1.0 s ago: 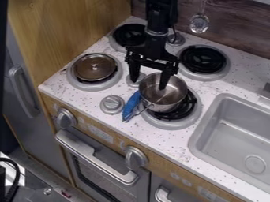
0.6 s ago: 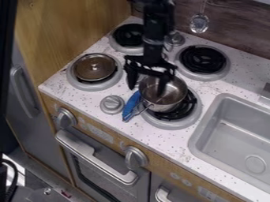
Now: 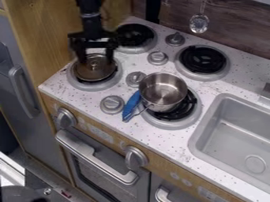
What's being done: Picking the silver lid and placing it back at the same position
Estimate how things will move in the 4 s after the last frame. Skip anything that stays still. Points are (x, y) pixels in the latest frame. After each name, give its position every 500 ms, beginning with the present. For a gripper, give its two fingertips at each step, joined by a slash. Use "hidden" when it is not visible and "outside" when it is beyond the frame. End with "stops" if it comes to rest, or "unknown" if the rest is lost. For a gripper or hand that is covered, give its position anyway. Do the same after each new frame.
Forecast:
silver lid: (94, 67) (94, 67) (96, 67) (95, 68) (115, 63) (134, 48) (135, 44) (130, 42) (127, 40)
black robot gripper: (82, 64)/(109, 63) (81, 66)/(105, 64) (91, 69)/(108, 67) (91, 70)/(102, 70) (111, 65)/(120, 65) (131, 50)/(139, 49) (131, 46)/(140, 44) (127, 44)/(135, 42) (124, 43)/(132, 40)

